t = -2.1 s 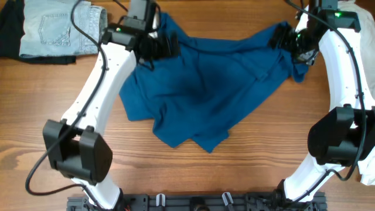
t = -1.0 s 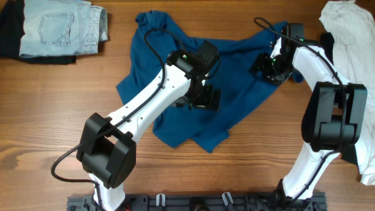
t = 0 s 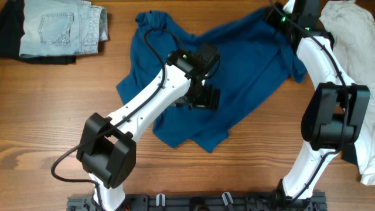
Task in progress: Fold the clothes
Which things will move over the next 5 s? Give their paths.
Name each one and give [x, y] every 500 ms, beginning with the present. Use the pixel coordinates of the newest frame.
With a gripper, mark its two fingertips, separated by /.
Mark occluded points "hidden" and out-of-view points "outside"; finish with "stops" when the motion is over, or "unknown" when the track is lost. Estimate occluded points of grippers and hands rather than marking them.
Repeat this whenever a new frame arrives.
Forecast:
blue T-shirt: [204, 76] [206, 74] [206, 73] [206, 73] [206, 73] [206, 75] [206, 78] [210, 82] [208, 84] stops
robot's left gripper: [185, 104]/[214, 108] [186, 103]/[215, 107] [202, 115]/[213, 117] [213, 137]/[213, 137] [209, 141]/[209, 141] [206, 148]/[206, 148] [186, 156]/[186, 156] [152, 138]/[152, 138] [130, 113]/[130, 113] [117, 97]/[117, 97] [123, 96]/[123, 96]
robot's right gripper: [267, 5]/[267, 6] outside/[310, 7] [286, 34]/[298, 45] [284, 54]/[286, 55] [277, 55]/[279, 56] [277, 66]/[279, 67] [282, 82]/[282, 82] [285, 105]/[285, 105] [277, 121]/[277, 121] [282, 117]/[282, 117] [285, 100]/[285, 100]

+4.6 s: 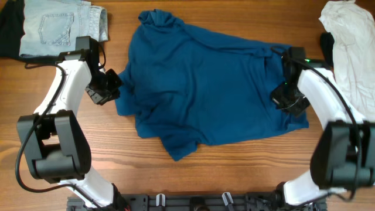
blue T-shirt: [207, 86] [207, 86] [207, 86] [206, 86] [204, 86] [203, 86] [203, 86] [199, 87] [193, 88] [185, 88] [167, 87]
robot's left gripper: [118, 97]/[118, 96] [124, 97]/[124, 97] [125, 97]/[125, 97] [125, 97]/[125, 97] [96, 88]/[96, 88] [81, 90]/[81, 90] [144, 79]/[144, 79] [145, 90]/[145, 89] [130, 88]/[130, 88] [113, 83]/[113, 83] [82, 79]/[85, 76]
robot's right gripper: [285, 110]/[285, 110] [284, 99]/[285, 100] [283, 97]/[284, 97] [283, 96]/[284, 97] [283, 96]/[284, 97] [282, 96]/[284, 97] [280, 93]/[282, 94] [279, 92]/[282, 94] [279, 92]/[282, 94] [278, 92]/[282, 94] [272, 87]/[279, 92]

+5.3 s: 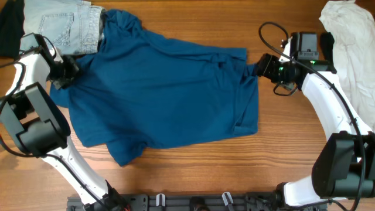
blue T-shirt: [152, 89] [153, 89] [154, 89] [154, 89] [154, 89] [154, 89] [154, 89] [155, 88] [169, 81] [174, 79] [175, 79]
robot's left gripper: [76, 83]/[86, 74] [79, 75]/[101, 60] [86, 82]/[109, 66] stops
robot's right gripper: [255, 67]/[274, 76] [234, 54]/[254, 58] [227, 69]/[246, 75] [226, 72]/[244, 79] [233, 65]/[254, 71] [226, 74]/[245, 80] [217, 78]/[235, 83] [244, 54]/[244, 54] [263, 26]/[263, 26] [273, 20]/[296, 31] [291, 31]/[318, 45]

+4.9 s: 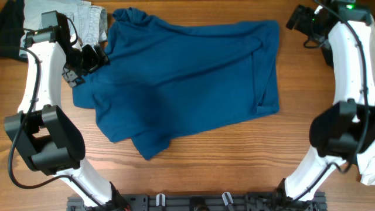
robot's left gripper: [85, 80]/[109, 64] [85, 80]/[109, 64] [86, 80]/[109, 65] [86, 80]/[109, 65] [86, 80]/[109, 65] [86, 80]/[109, 65] [86, 80]/[109, 65] [86, 80]/[109, 65] [120, 80]/[143, 73] [144, 113]/[160, 111] [147, 147]/[147, 147]
robot's right gripper: [291, 23]/[317, 37] [259, 69]/[289, 77] [248, 106]/[277, 108] [248, 110]/[275, 113] [252, 110]/[275, 113] [271, 112]/[271, 112] [296, 111]/[297, 111] [300, 104]/[322, 117] [285, 79]/[309, 95] [267, 64]/[288, 78] [268, 55]/[289, 70]

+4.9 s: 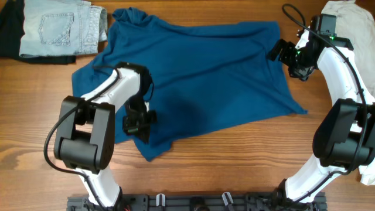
blue T-shirt: [180, 79] [180, 79] [180, 82] [176, 90] [171, 100] [171, 100] [171, 100] [171, 100] [172, 100] [179, 100] [185, 100]
robot's left gripper: [147, 144]/[147, 144] [148, 147]/[148, 147] [150, 157]/[150, 157] [145, 179]/[145, 179] [133, 192]/[133, 192] [144, 166]/[144, 166] [150, 143]/[153, 140] [148, 137]/[157, 129] [148, 138]/[158, 129] [147, 138]/[158, 129] [147, 133]/[159, 126]
robot's right gripper: [268, 56]/[289, 70] [268, 54]/[289, 68] [269, 50]/[290, 64] [269, 49]/[290, 63] [267, 49]/[288, 62] [265, 37]/[266, 37] [261, 68]/[261, 68] [268, 79]/[268, 79] [271, 82]/[272, 82] [285, 85]/[285, 85] [301, 92]/[301, 92]

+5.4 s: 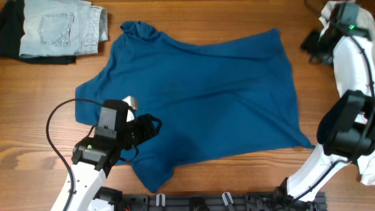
blue T-shirt: [186, 100] [186, 100] [186, 100] [187, 100] [188, 98] [198, 95] [208, 93] stops
robot's right gripper: [303, 42]/[313, 49] [268, 14]/[268, 14] [264, 35]/[264, 36] [265, 42]/[266, 42] [272, 35]/[272, 35] [293, 33]/[293, 33] [315, 24]/[329, 35] [334, 37]/[345, 45] [304, 80]/[304, 80] [304, 94]/[305, 94] [313, 97]/[313, 97]

